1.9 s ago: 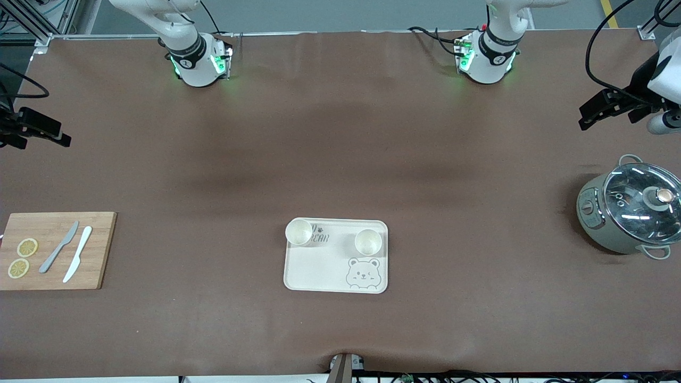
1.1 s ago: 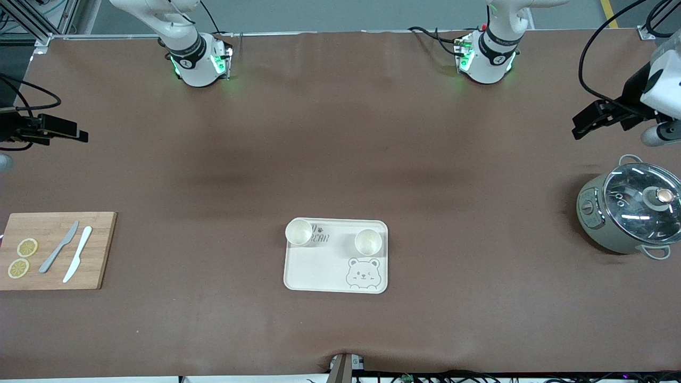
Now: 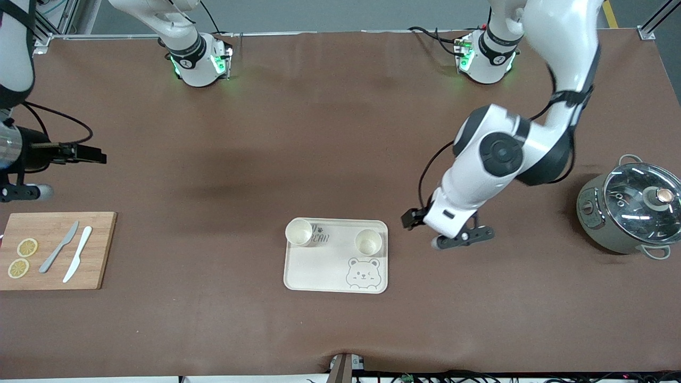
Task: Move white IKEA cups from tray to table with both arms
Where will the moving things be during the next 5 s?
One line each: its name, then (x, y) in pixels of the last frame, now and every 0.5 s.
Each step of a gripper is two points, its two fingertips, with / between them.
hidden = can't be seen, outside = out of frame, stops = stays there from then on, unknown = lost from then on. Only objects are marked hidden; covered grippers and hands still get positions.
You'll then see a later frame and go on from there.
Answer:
white cup: (299, 232) (299, 232) (299, 232) (299, 232) (299, 232) (299, 232) (299, 232) (274, 227) (197, 226) (159, 216) (156, 215)
white cup: (368, 242) (368, 242) (368, 242) (368, 243) (390, 247) (452, 241) (489, 240) stops
robot's left gripper: (409, 227)/(442, 220) (374, 245)/(397, 240) (374, 243)/(389, 240) (374, 245)/(375, 245) (394, 251)/(395, 251) (464, 245)/(466, 244) (499, 242)/(500, 241) (497, 242)/(498, 241) (497, 243)/(503, 240) (508, 246)/(534, 238) (536, 235)/(570, 226)
robot's right gripper: (67, 160)/(105, 160) (122, 178)/(156, 187) (169, 192)/(198, 207) (217, 203)/(243, 221) (257, 214)/(280, 232) (280, 219)/(297, 233) (290, 226)/(291, 227) (272, 220)/(273, 220) (180, 221)/(181, 222) (143, 215)/(144, 215) (137, 214)/(143, 214)

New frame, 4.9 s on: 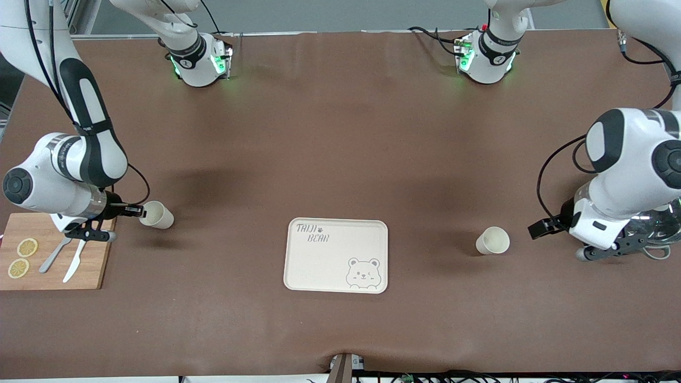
robot's left gripper: (533, 236)/(566, 227) (564, 216)/(601, 206) (590, 193)/(634, 186) (591, 171)/(636, 164) (587, 142)/(632, 137) (581, 123)/(627, 118) (576, 122)/(620, 118) (578, 118)/(622, 114) (581, 117)/(626, 112) stops
robot's right gripper: (139, 214)/(143, 214) (108, 224)/(133, 225) (48, 222)/(88, 220) (33, 158)/(76, 156) (28, 125)/(71, 124) (23, 119)/(67, 122) (29, 118)/(73, 120) stops

